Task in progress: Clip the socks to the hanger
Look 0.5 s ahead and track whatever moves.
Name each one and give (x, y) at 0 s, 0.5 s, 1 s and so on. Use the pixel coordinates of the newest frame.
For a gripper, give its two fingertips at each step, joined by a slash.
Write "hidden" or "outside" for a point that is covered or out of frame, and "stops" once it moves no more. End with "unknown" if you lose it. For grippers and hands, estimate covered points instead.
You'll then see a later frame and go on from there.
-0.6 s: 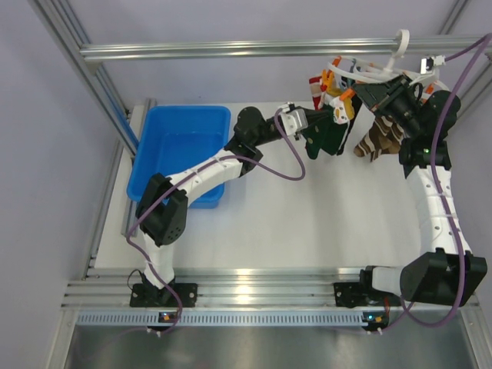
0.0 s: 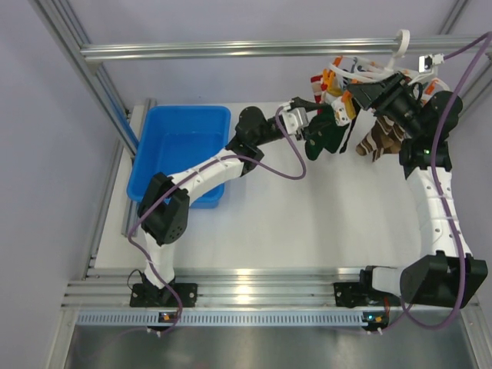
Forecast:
dark green Christmas sock: (327, 129) (342, 133)
robot's left gripper: (327, 105)/(332, 120) (304, 130)/(313, 156)
robot's right gripper: (347, 85)/(354, 87) (346, 99)/(363, 100)

